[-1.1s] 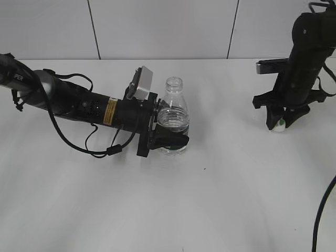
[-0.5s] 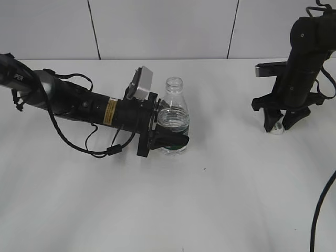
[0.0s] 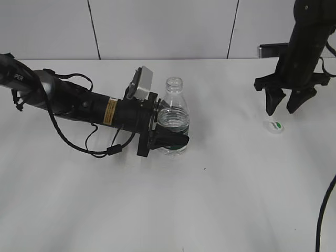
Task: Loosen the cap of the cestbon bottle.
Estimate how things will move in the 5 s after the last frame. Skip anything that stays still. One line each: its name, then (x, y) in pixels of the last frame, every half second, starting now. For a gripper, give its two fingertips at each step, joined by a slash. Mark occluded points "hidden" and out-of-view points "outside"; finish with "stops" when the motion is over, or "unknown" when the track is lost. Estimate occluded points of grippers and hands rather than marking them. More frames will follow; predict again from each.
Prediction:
clear water bottle with green label: (173, 118) (172, 102) stops
robot's left gripper: (189, 126)/(188, 140) (185, 106)/(189, 118) (181, 112)/(187, 128) (184, 101)/(190, 117) (187, 68)/(194, 83) (166, 18)/(180, 34) outside (38, 44)/(65, 58) outside/(14, 81) outside outside
robot's right gripper: (270, 115)/(288, 113) (269, 90)/(287, 88) (269, 90)/(287, 88) (269, 90)/(287, 88) (268, 80)/(286, 78) (270, 61)/(289, 59) (282, 40)/(301, 37) (282, 39)/(301, 37) (295, 43)/(316, 41) outside outside

